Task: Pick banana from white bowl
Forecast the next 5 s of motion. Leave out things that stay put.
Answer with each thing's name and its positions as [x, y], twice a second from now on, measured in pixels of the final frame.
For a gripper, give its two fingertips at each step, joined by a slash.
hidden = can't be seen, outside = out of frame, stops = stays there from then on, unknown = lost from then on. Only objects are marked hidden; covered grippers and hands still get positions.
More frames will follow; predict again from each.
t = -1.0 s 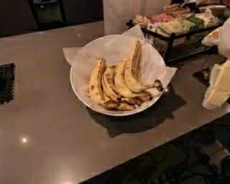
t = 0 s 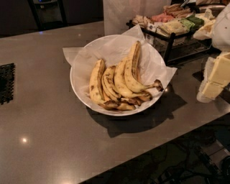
spotted yellow banana: [135, 71] [135, 71] [135, 71] [135, 71] [135, 71] [135, 71] [135, 71] [135, 71] [135, 71] [131, 69] [128, 67]
white paper-lined bowl of bananas: [118, 75] [118, 75] [118, 75] [118, 75] [118, 75] [118, 75] [118, 75] [118, 75] [118, 75] [115, 73] [113, 72]
robot gripper: [194, 37]/[202, 100] [175, 37]/[187, 97] [153, 47]/[166, 100] [144, 52]/[156, 102] [141, 56]/[153, 105] [141, 56]/[153, 105] [140, 57]/[153, 105] [139, 58]/[154, 104] [137, 63]/[153, 102] [137, 68]/[148, 95] [137, 73]/[143, 88]

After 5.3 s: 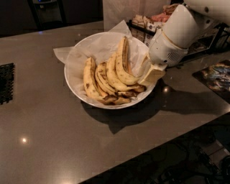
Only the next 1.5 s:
spotted yellow banana: [126, 65] [122, 63] [118, 60] [115, 59]
robot gripper: [137, 76]/[140, 83] [132, 65]/[135, 73] [127, 54]/[131, 63] [124, 46]/[128, 56]

